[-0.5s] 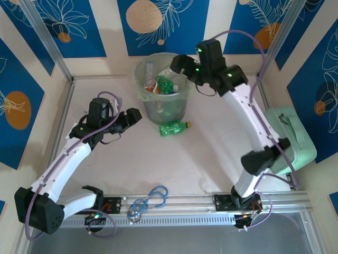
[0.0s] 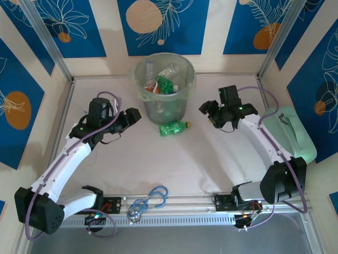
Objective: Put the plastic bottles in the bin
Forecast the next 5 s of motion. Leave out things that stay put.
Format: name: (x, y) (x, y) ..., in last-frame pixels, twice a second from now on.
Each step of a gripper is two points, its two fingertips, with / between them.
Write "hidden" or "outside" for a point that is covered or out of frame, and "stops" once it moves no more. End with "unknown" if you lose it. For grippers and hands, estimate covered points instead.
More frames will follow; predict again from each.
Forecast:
green bottle with yellow cap: (174, 129) (174, 129) (174, 129) (175, 130) (177, 132) (178, 133) (175, 133) (173, 131) (173, 127) (169, 112) (165, 92)
robot's left gripper: (133, 122)/(141, 115) (133, 125)/(141, 118) (133, 125)/(141, 119) (133, 125)/(141, 119) (132, 125)/(141, 119) (147, 124)/(158, 120) (169, 129)/(177, 129) (172, 130)/(178, 129) (174, 131)/(178, 130) (171, 121)/(175, 119) (170, 99)/(170, 95)
robot's right gripper: (203, 111)/(210, 119) (190, 117)/(196, 127) (186, 119)/(190, 129) (186, 121)/(189, 128) (189, 123)/(192, 126) (188, 116)/(192, 118) (179, 111)/(183, 111) (177, 109)/(182, 109) (176, 105)/(181, 105) (180, 96)/(194, 99) (165, 113)/(178, 110)

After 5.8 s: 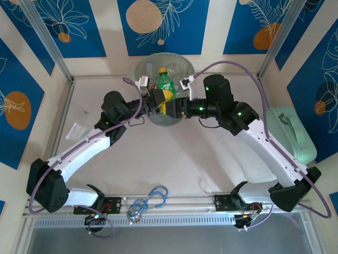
green bottle with yellow cap: (166, 92) (176, 78) (182, 69) (182, 75) (180, 81) stops
robot's left gripper: (173, 100)/(172, 95) (147, 84)/(151, 76) (125, 106)/(137, 99) (124, 110)/(137, 103) (116, 111)/(131, 104) (111, 111)/(128, 105) (110, 116)/(127, 110) (99, 115)/(118, 109) (90, 127)/(109, 123) (89, 123)/(108, 120) (95, 123)/(114, 122)
robot's right gripper: (163, 108)/(171, 106) (168, 98)/(177, 97) (175, 76)/(185, 79) (176, 73)/(191, 78) (181, 81)/(198, 84) (186, 72)/(193, 73) (174, 79)/(179, 80) (189, 79)/(205, 81) (215, 128)/(234, 131) (224, 126)/(243, 130) (219, 118)/(237, 120)

